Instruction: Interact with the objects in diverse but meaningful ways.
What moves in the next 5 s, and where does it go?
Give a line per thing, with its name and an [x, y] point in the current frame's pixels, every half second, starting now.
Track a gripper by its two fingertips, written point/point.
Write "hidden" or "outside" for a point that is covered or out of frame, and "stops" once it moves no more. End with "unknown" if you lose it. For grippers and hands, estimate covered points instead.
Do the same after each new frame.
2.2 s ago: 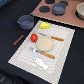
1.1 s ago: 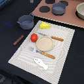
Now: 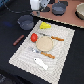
yellow cheese wedge: [45, 26] [45, 26] [45, 26] [45, 26] [45, 26] [45, 26] [44, 26] [49, 23] [51, 21] [50, 30] [49, 38]
gripper: [39, 13]/[44, 7] [41, 19]/[45, 13] [41, 23]/[45, 17] [41, 26]/[45, 20] [42, 28]/[47, 23] [42, 29]/[47, 24] [44, 28]/[46, 25] [48, 25]/[50, 22] [50, 22]/[53, 19] [48, 31]/[52, 28] [48, 40]/[51, 37]

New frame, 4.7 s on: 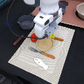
yellow cheese wedge: [49, 35] [48, 41] [49, 41] stops
gripper: [48, 35]/[51, 32] [47, 41]/[51, 39] [49, 41]/[53, 37] [49, 36]/[58, 29] [43, 34]/[51, 27] [36, 36]/[43, 29] [34, 38]/[39, 30] [33, 39]/[38, 31] [30, 41]/[35, 33] [29, 41]/[34, 33] [30, 40]/[35, 33]

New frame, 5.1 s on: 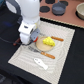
red tomato: [34, 38] [34, 38] [36, 37] [42, 38] [44, 37] stops
gripper: [30, 41]/[34, 33] [29, 41]/[34, 33] [31, 38]/[35, 34] [34, 35]/[34, 35] [34, 35]/[34, 35] [35, 34]/[35, 34] [31, 34]/[34, 29] [23, 36]/[28, 28] [17, 38]/[24, 30] [17, 38]/[23, 30] [18, 39]/[20, 30]

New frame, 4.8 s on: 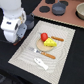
brown sausage: [19, 40] [19, 40] [19, 40] [19, 40] [19, 40] [18, 40] [18, 40] [18, 40] [17, 39] [15, 34] [15, 28]
gripper: [17, 39]/[22, 30] [19, 39]/[18, 30] [20, 39]/[15, 32] [20, 40]/[14, 33] [20, 42]/[13, 35] [20, 43]/[13, 36] [19, 42]/[14, 38] [18, 41]/[16, 40] [17, 41]/[16, 40] [14, 35]/[12, 34] [14, 27]/[12, 26]

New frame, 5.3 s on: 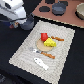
brown sausage: [16, 24] [22, 21] [30, 21] [36, 22] [40, 22] [45, 23] [46, 26] [46, 28] stops
gripper: [15, 24]/[13, 23] [21, 20]/[20, 20] [29, 21]/[27, 20] [36, 21]/[35, 20] [42, 21]/[41, 20] [45, 22]/[45, 21] [44, 26]/[44, 24] [45, 28]/[45, 24] [48, 26]/[48, 19] [48, 19]/[50, 11] [44, 20]/[51, 14]

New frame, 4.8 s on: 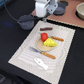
gripper: [46, 19]/[51, 12] [42, 23]/[50, 17] [40, 26]/[50, 21] [39, 27]/[49, 23] [39, 29]/[50, 26] [39, 32]/[50, 29] [39, 35]/[50, 33] [39, 36]/[50, 35] [39, 37]/[50, 36] [41, 37]/[49, 37] [42, 37]/[49, 37]

